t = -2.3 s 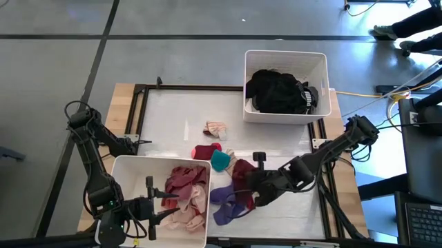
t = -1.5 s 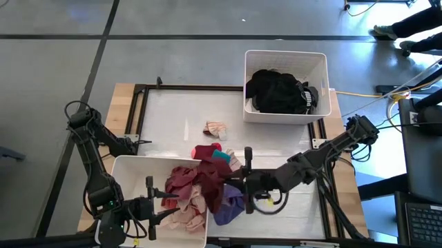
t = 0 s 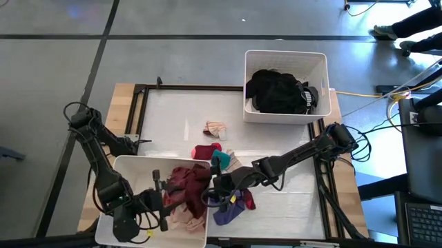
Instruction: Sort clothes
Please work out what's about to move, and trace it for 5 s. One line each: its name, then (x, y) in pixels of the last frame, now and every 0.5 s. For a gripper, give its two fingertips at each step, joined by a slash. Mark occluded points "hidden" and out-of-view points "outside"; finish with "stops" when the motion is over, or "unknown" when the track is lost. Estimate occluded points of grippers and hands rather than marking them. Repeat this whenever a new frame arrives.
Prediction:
peach striped sock: (232, 163) (232, 163) (232, 163) (232, 163) (232, 163) (232, 163) (232, 163) (224, 165) (213, 169) (197, 179) (190, 179)
robot's left gripper: (187, 188)/(188, 199) (195, 180)/(198, 190) (196, 184)/(198, 192) (193, 186)/(194, 195) (187, 192)/(187, 201) (188, 190)/(188, 199) (188, 190)/(188, 199) (188, 189)/(188, 199) (184, 191)/(185, 201) stops
robot's right gripper: (198, 193)/(196, 179) (213, 190)/(211, 174) (238, 175)/(238, 161) (238, 172)/(240, 161) (233, 169)/(236, 158) (233, 167)/(236, 158) (233, 162)/(233, 161) (232, 165)/(233, 164) (219, 170)/(219, 169) (203, 181)/(203, 179) (198, 182)/(197, 178)

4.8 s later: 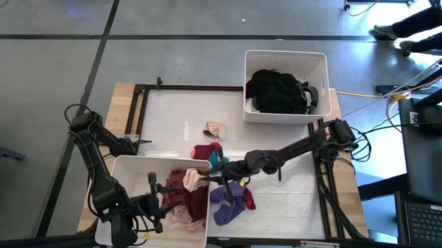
peach striped sock: (215, 130) (215, 130) (215, 130) (215, 130) (215, 130) (215, 130) (215, 128) (214, 130) (217, 136) (222, 140) (211, 156)
robot's right gripper: (199, 179)/(198, 177) (198, 187)/(195, 175) (218, 168)/(218, 154) (230, 148)/(235, 137) (222, 143)/(228, 134) (211, 138)/(217, 129) (214, 135)/(218, 129) (217, 133)/(218, 132) (222, 134)/(223, 133) (226, 138)/(226, 137) (215, 156)/(215, 155)

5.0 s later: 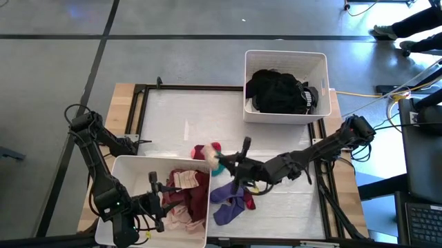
peach striped sock: (211, 156) (203, 174) (197, 181) (195, 187) (192, 193) stops
red sock with pink toe: (206, 152) (206, 152) (206, 152) (206, 152) (206, 152) (206, 152) (206, 152) (206, 152) (207, 150) (211, 148) (215, 145)
robot's right gripper: (215, 156)/(215, 155) (205, 175)/(205, 174) (198, 177)/(197, 176) (197, 185)/(196, 175) (212, 172)/(212, 159) (222, 155)/(225, 145) (215, 148)/(219, 140) (213, 152)/(215, 144) (215, 150)/(218, 142) (217, 144)/(218, 143) (217, 142)/(218, 141)

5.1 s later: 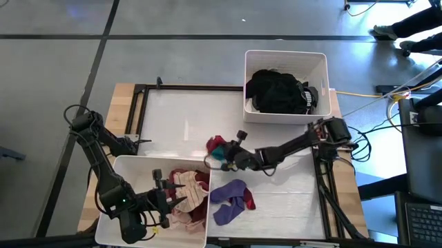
red sock with pink toe: (215, 145) (217, 148) (222, 155) (222, 157) (221, 158) (220, 156) (219, 152) (211, 154) (193, 171) (191, 176) (190, 175)
teal sock: (220, 154) (223, 157) (230, 167) (233, 169) stops
robot's left gripper: (186, 186)/(188, 196) (186, 186)/(188, 196) (186, 186)/(188, 196) (186, 186)/(188, 196) (186, 186)/(188, 196) (186, 186)/(188, 196) (186, 186)/(187, 196) (186, 186)/(188, 196) (184, 191)/(185, 201) (173, 199)/(174, 210) (174, 199)/(174, 209)
robot's right gripper: (218, 143)/(219, 141) (221, 146)/(222, 144) (232, 155)/(234, 152) (222, 163)/(226, 152) (220, 159)/(223, 150) (222, 154)/(222, 154) (221, 148)/(221, 148) (214, 149)/(215, 148) (195, 166)/(195, 165) (188, 175)/(188, 167) (204, 186)/(204, 171)

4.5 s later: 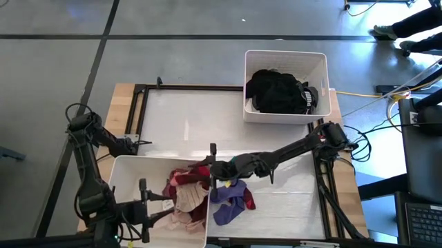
red sock with pink toe: (244, 198) (244, 198) (244, 198) (244, 198) (244, 198) (244, 196) (245, 192) (238, 187) (218, 188) (191, 190) (179, 191)
robot's left gripper: (173, 199)/(174, 210) (174, 199)/(174, 209) (174, 198)/(175, 209) (175, 197)/(176, 208) (175, 197)/(176, 208) (175, 197)/(176, 208) (175, 197)/(176, 208) (175, 197)/(176, 208) (175, 197)/(176, 208) (175, 197)/(176, 208) (167, 210)/(166, 222)
robot's right gripper: (188, 175)/(188, 167) (204, 186)/(204, 171) (246, 199)/(246, 186) (252, 203)/(252, 191) (247, 203)/(248, 192) (246, 199)/(247, 193) (250, 194)/(250, 193) (250, 190)/(250, 188) (230, 191)/(230, 189) (201, 187)/(201, 185) (187, 194)/(186, 188)

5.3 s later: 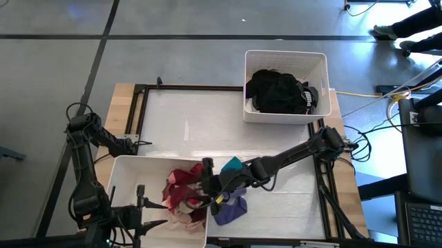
teal sock: (233, 169) (233, 169) (233, 169) (233, 169) (231, 169) (228, 171) (224, 173) (216, 175) (193, 178) (186, 184) (186, 188)
robot's right gripper: (189, 197)/(187, 183) (221, 193)/(220, 177) (245, 178)/(248, 165) (235, 184)/(236, 172) (231, 180)/(232, 172) (231, 177)/(231, 176) (231, 173)/(231, 173) (217, 173)/(217, 173) (192, 174)/(192, 173) (185, 180)/(185, 177) (206, 198)/(203, 181)

